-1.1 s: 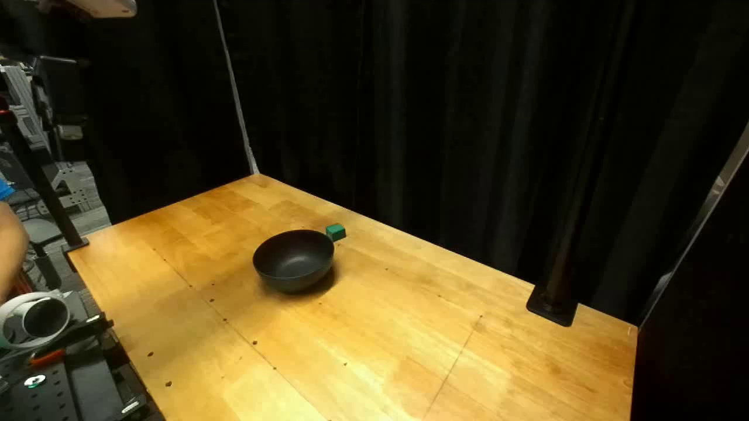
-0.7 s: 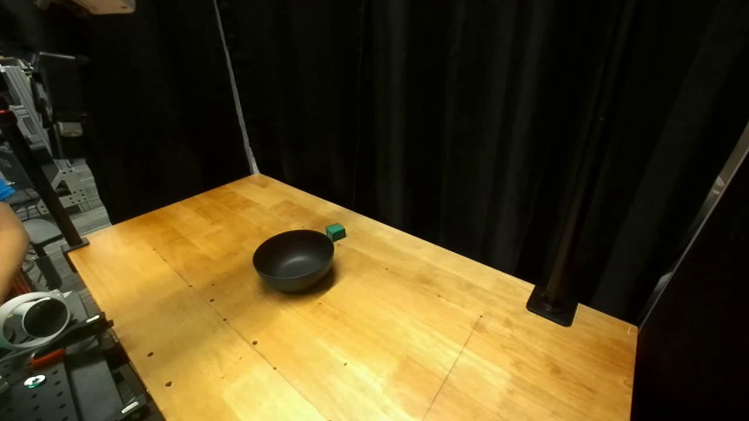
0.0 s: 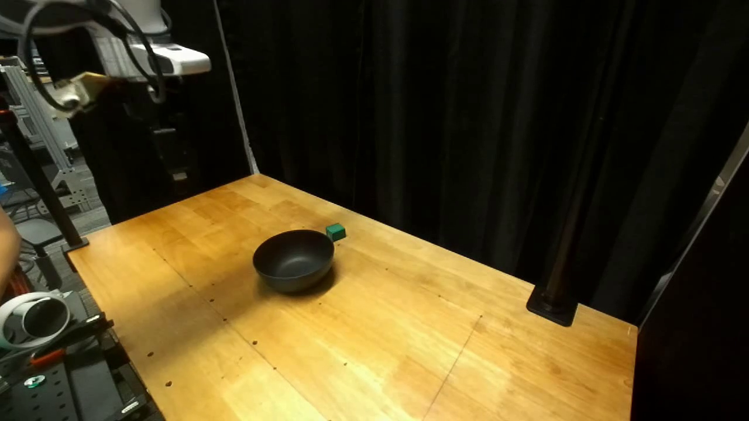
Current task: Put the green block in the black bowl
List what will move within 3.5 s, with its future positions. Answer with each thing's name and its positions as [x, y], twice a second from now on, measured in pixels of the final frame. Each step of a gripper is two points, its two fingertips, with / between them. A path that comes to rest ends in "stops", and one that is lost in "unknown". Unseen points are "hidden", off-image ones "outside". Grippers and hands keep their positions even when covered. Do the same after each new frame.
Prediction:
green block: [336, 232] [336, 232] [336, 232] [336, 232] [336, 232] [337, 231] [339, 220] [333, 214]
gripper: [187, 192]/[181, 175] [269, 210]/[262, 190] [315, 213]/[308, 192] [331, 228]/[328, 207] [333, 238]/[331, 216] [334, 238]/[333, 223] [337, 235]/[337, 224] [335, 209]/[337, 199]

